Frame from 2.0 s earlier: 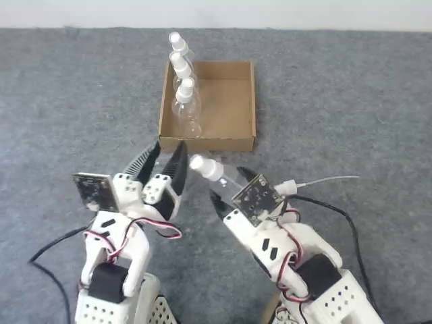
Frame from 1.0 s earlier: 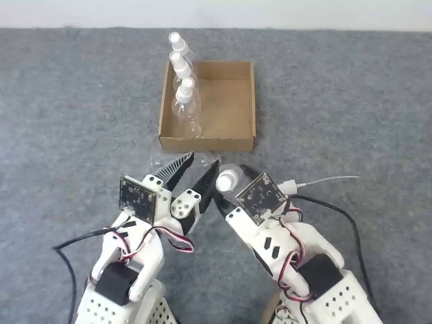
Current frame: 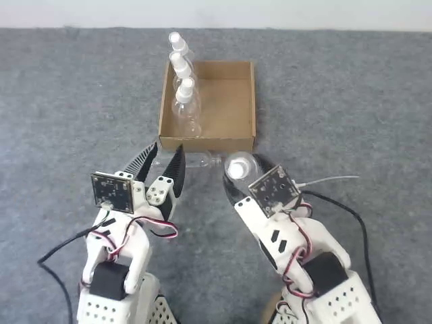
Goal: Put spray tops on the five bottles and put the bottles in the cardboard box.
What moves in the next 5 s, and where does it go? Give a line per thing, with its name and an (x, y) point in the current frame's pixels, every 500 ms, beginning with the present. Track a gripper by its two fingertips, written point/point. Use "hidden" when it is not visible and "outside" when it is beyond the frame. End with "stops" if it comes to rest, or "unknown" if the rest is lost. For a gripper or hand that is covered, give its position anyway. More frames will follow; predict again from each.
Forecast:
clear bottle with white spray top: (241, 169) (242, 149) (244, 126) (233, 100) (221, 75) (230, 64) (232, 61) (230, 66) (229, 72) stops
left gripper: (157, 141)/(182, 143) (157, 141)/(182, 143) (157, 141)/(182, 143) (145, 140)/(170, 141) (133, 140)/(159, 138) stops
right gripper: (223, 173)/(254, 154) (222, 154)/(257, 133) (227, 128)/(259, 115) (219, 108)/(248, 95) (211, 88)/(238, 76) (218, 77)/(245, 67) (219, 72)/(246, 65) (218, 78)/(244, 71) (217, 83)/(243, 76) (216, 83)/(243, 76) (215, 83)/(246, 75)

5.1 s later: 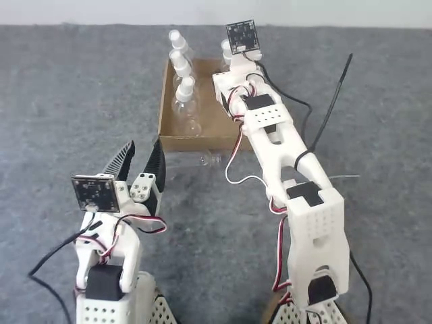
left gripper: (133, 140)/(159, 138) (133, 140)/(159, 138) (134, 140)/(159, 138) (134, 140)/(159, 138) (134, 140)/(159, 138) (132, 137)/(158, 136) (96, 148)/(120, 141) (74, 157)/(97, 147) (68, 160)/(91, 150) stops
right gripper: (215, 83)/(247, 74) (216, 87)/(249, 78) (217, 88)/(250, 80) (219, 88)/(252, 79) (223, 88)/(257, 78) (199, 108)/(233, 90) (189, 130)/(221, 109) (181, 144)/(212, 120) (174, 155)/(203, 132) (168, 161)/(195, 140) (165, 161)/(192, 143)

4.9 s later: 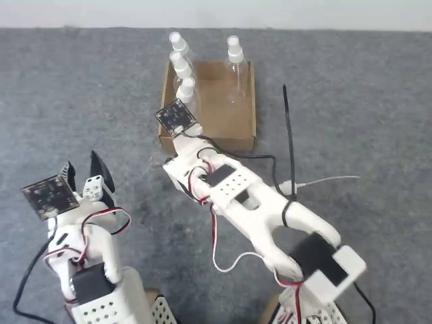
clear bottle without top: (186, 160) (186, 160) (186, 160) (190, 161) (192, 162) (192, 162) (199, 166) (203, 168) stops
right gripper: (165, 162)/(192, 143) (164, 158)/(191, 143) (165, 162)/(190, 144) (173, 169)/(197, 149) (175, 165)/(200, 150) (171, 155)/(198, 148) (184, 172)/(207, 155) (193, 182)/(214, 160) (191, 179)/(215, 158) (183, 170)/(208, 152) (180, 168)/(206, 151)

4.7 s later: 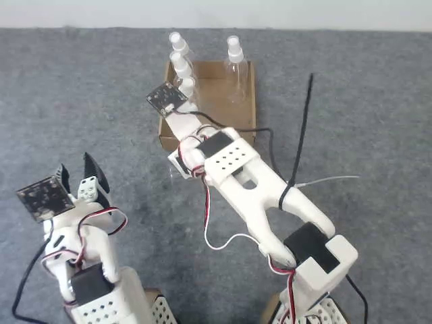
clear bottle without top: (203, 168) (206, 172) (207, 175) hidden hidden (240, 193) (240, 193) (240, 193) (240, 193) (237, 192) (242, 202)
right gripper: (179, 166)/(204, 148) (181, 169)/(207, 152) (192, 180)/(215, 160) (206, 193)/(226, 170) (210, 194)/(233, 171) (214, 194)/(240, 173) (213, 189)/(245, 176) (221, 182)/(256, 180) (236, 180)/(267, 182) (237, 190)/(269, 189) (235, 190)/(267, 184)

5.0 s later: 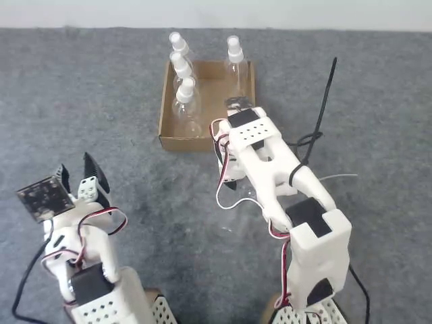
clear bottle without top: (242, 202) (244, 218) (244, 229) (243, 231) (242, 236) (242, 239) (238, 242) (235, 243) (234, 245) stops
right gripper: (235, 190)/(267, 184) (229, 203)/(258, 190) (225, 211)/(253, 194) (224, 212)/(253, 197) (224, 217)/(252, 202) (225, 222)/(253, 206) (224, 226)/(252, 209) (222, 224)/(253, 210) (216, 224)/(250, 217) (215, 233)/(249, 226) (216, 235)/(245, 230)

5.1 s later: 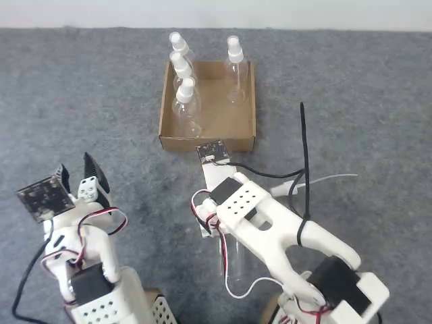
clear bottle without top: (231, 246) (244, 241) (247, 240) (247, 241) (247, 243) hidden hidden hidden (236, 200) (242, 194) (250, 187)
left gripper: (62, 163)/(85, 152) (62, 163)/(85, 152) (62, 163)/(85, 152) (62, 163)/(85, 152) (62, 163)/(85, 152) (63, 164)/(86, 152) (63, 164)/(86, 153) (63, 164)/(86, 153) (67, 161)/(91, 150) (105, 143)/(131, 137) (140, 130)/(169, 130)
right gripper: (217, 236)/(244, 230) (226, 240)/(246, 223) (226, 241)/(247, 223) (226, 242)/(248, 224) (227, 243)/(249, 227) (228, 243)/(253, 225) (225, 231)/(252, 212) (216, 212)/(246, 192) (211, 199)/(240, 178) (218, 192)/(248, 172) (227, 184)/(259, 165)

